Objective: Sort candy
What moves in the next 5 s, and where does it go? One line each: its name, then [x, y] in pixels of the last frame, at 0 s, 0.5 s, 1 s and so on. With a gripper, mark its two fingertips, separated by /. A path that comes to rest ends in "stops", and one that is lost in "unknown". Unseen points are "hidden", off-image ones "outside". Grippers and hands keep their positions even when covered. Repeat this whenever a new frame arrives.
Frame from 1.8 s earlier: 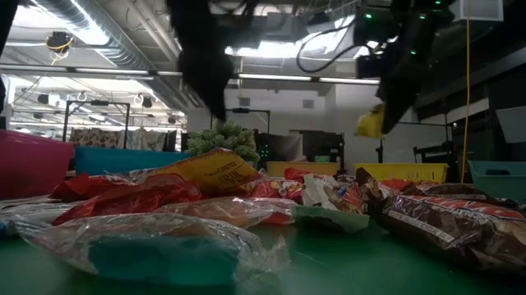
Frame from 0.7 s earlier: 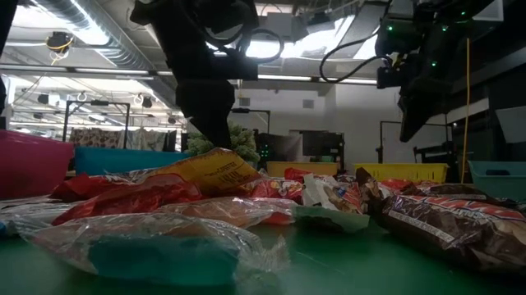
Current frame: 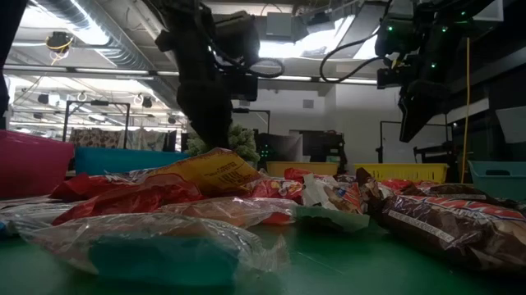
small red candy packet: hidden hidden hidden [250, 159] [220, 134] [167, 129] hidden hidden hidden hidden hidden
robot's left gripper: [228, 163]/[227, 163] [219, 184]/[216, 186] [217, 193]/[214, 195] [234, 174]/[234, 175] [211, 135]/[211, 134] [142, 123]/[142, 123] [144, 122]/[146, 124] [157, 121]/[160, 123] [157, 121]/[161, 123] [158, 121]/[161, 123] [163, 121]/[166, 122]
robot's right gripper: [404, 142]/[402, 141] [399, 139]/[397, 140] [378, 128]/[376, 132] [368, 120]/[366, 126] [368, 120]/[366, 126] [365, 111]/[360, 118] [361, 106]/[353, 112] [353, 153]/[342, 152] [353, 191]/[342, 187] [350, 191]/[346, 190] [345, 163]/[344, 163]

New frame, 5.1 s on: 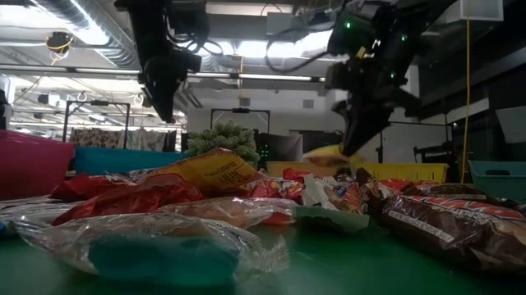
yellow and red candy packet: [332, 157] [356, 116] hidden hidden hidden hidden hidden hidden hidden hidden hidden
orange candy in clear wrapper: hidden hidden hidden hidden hidden hidden hidden hidden [272, 155] [294, 120] [292, 118]
robot's left gripper: [168, 120]/[171, 121] [199, 108]/[202, 107] [225, 89]/[228, 84] [226, 85]/[231, 77] [237, 135]/[244, 128] [235, 178]/[243, 174] [229, 196]/[237, 195] [232, 195]/[236, 194] [254, 170]/[257, 168] [304, 119]/[307, 117] [288, 117]/[290, 116]
robot's right gripper: [345, 153]/[344, 153] [369, 114]/[368, 114] [399, 127]/[398, 127] [400, 127]/[396, 125] [401, 128]/[394, 123] [403, 129]/[395, 125] [403, 129]/[395, 126] [403, 129]/[395, 126] [402, 129]/[394, 126] [401, 129]/[393, 125] [396, 128]/[389, 124]

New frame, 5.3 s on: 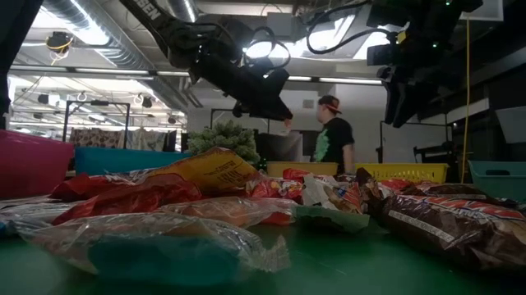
robot's left gripper: [286, 117]/[291, 116] [283, 118]/[290, 116] [279, 93]/[286, 90] [275, 80]/[279, 77] [271, 86]/[276, 82] [268, 89]/[273, 86] [268, 90]/[272, 86] [265, 86]/[269, 82] [244, 89]/[248, 86] stops
robot's right gripper: [395, 127]/[388, 124] [394, 127]/[387, 123] [343, 97]/[337, 99] [298, 130]/[295, 130] [288, 165]/[284, 165] [289, 183]/[284, 183] [289, 185]/[285, 185] [284, 179]/[284, 179] [291, 144]/[291, 143] [307, 136]/[307, 136] [310, 139]/[310, 137]

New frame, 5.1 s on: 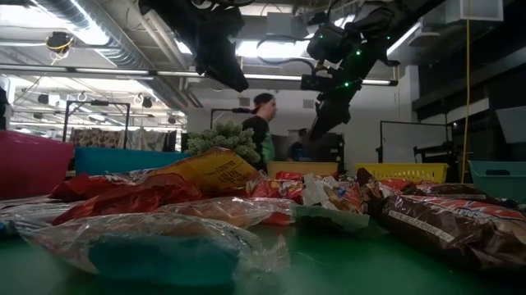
long yellow candy packet: hidden hidden hidden hidden hidden hidden hidden [346, 163] [365, 125] [393, 138] hidden
robot's right gripper: [311, 139]/[311, 137] [314, 142]/[313, 144] [331, 145]/[327, 150] [349, 171]/[341, 169] [335, 192]/[328, 189] [337, 203]/[330, 201] [336, 203]/[335, 203] [328, 163]/[328, 163] [352, 125]/[352, 125] [390, 144]/[390, 144] [392, 146]/[391, 146]

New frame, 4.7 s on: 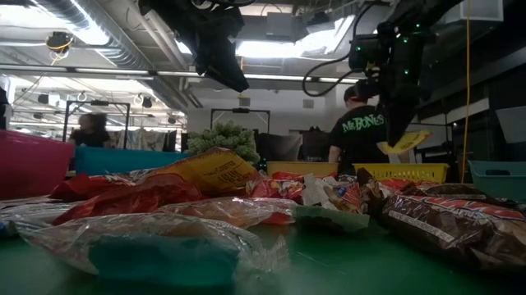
red wrapped candy bar: [293, 178] [293, 178] [293, 178] [293, 178] [295, 179] [297, 179] [303, 158] [268, 124] [192, 118] [168, 128] [143, 138]
robot's left gripper: [243, 89]/[247, 87] [243, 90]/[247, 87] [257, 85]/[260, 81] [289, 103]/[291, 96] [289, 170]/[290, 169] [284, 186]/[284, 186] [284, 178]/[284, 178] [249, 120]/[249, 120] [165, 115]/[165, 115] [145, 119]/[146, 119] [140, 118]/[141, 119]
robot's right gripper: [391, 146]/[391, 146] [393, 146]/[391, 146] [394, 146]/[390, 146] [394, 146]/[390, 146] [394, 146]/[390, 146] [394, 146]/[390, 146] [394, 146]/[390, 146] [384, 136]/[381, 136] [382, 130]/[380, 134] [365, 114]/[363, 124] [371, 115]/[364, 121]

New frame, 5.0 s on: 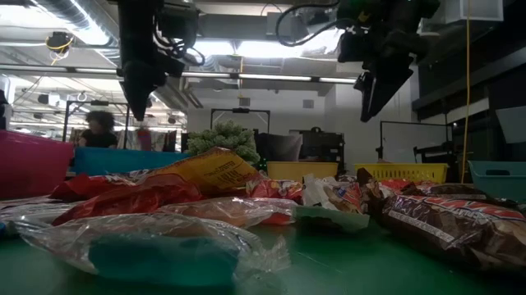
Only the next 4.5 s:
red candy packet: [396, 185] [396, 185] [396, 185] [396, 185] [396, 185] [396, 185] [396, 185] [396, 186] [387, 154] [442, 128]
robot's left gripper: [140, 118]/[141, 119] [144, 118]/[147, 120] [158, 115]/[161, 117] [162, 114]/[165, 115] [164, 114]/[167, 115] [164, 114]/[167, 115] [165, 113]/[168, 114] [165, 113]/[168, 114] [166, 113]/[168, 114] [172, 112]/[175, 113]
robot's right gripper: [371, 115]/[364, 121] [375, 142]/[368, 146] [377, 159]/[371, 164] [389, 168]/[387, 176] [385, 165]/[384, 174] [380, 169]/[378, 172] [383, 194]/[381, 194] [380, 193]/[380, 193] [384, 162]/[384, 162] [443, 119]/[443, 119]

